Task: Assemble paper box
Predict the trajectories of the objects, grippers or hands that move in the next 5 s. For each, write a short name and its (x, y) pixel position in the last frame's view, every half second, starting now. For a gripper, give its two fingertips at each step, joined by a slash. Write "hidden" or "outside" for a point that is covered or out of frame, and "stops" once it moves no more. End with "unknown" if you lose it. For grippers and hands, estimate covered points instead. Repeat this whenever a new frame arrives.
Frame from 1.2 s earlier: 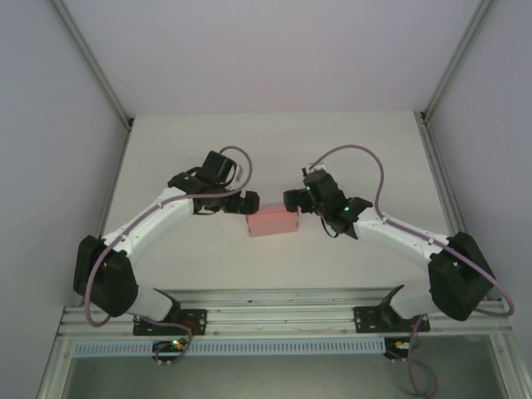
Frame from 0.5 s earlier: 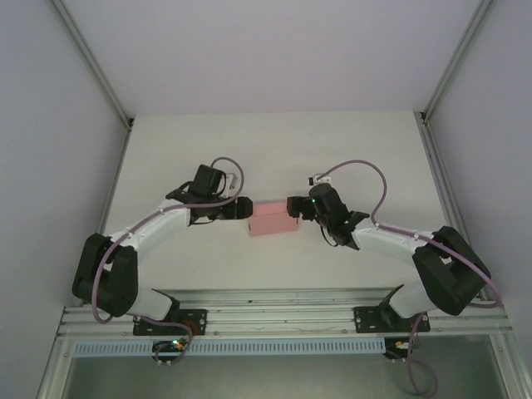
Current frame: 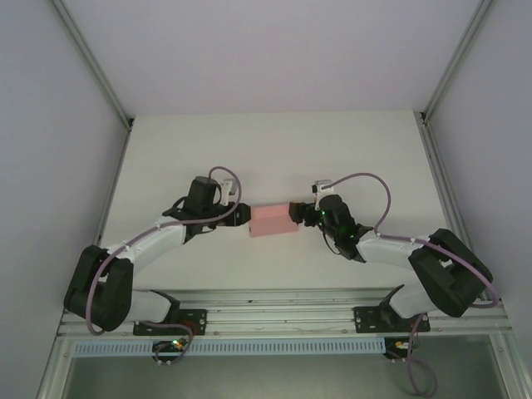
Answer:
pink paper box: (274, 219) (274, 219) (274, 221) (275, 222) (275, 222) (276, 221) (276, 220) hidden hidden (282, 186) (285, 192)
robot's left gripper: (242, 211)/(251, 212) (249, 210)/(250, 210) (236, 202)/(260, 205) (199, 180)/(229, 179) (190, 185)/(219, 183) (186, 192)/(216, 189) (186, 194)/(216, 191) stops
robot's right gripper: (294, 202)/(315, 199) (294, 203)/(316, 200) (287, 199)/(312, 193) (273, 218)/(282, 187) (279, 224)/(274, 195) (279, 231)/(272, 205) (279, 230)/(274, 211) (276, 223)/(274, 212) (281, 188)/(282, 176) (283, 182)/(283, 172) (287, 203)/(286, 180)

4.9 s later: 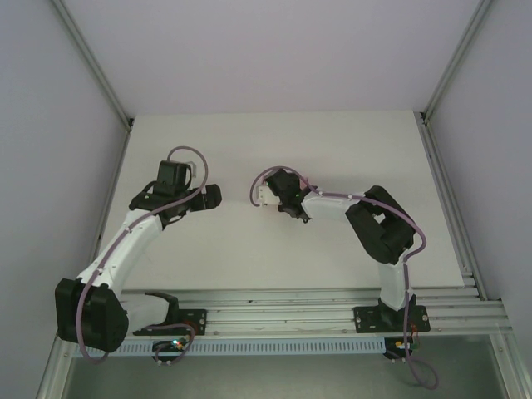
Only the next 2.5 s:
robot's left gripper: (184, 196)/(213, 192) (184, 197)/(213, 192) (168, 190)/(199, 186) (147, 206)/(176, 199) (147, 204)/(176, 197) (146, 196)/(174, 189)
robot's right gripper: (287, 195)/(286, 177) (284, 214)/(284, 184) (321, 174)/(352, 159) (353, 189)/(383, 185) (354, 180)/(382, 178) (354, 179)/(383, 177)

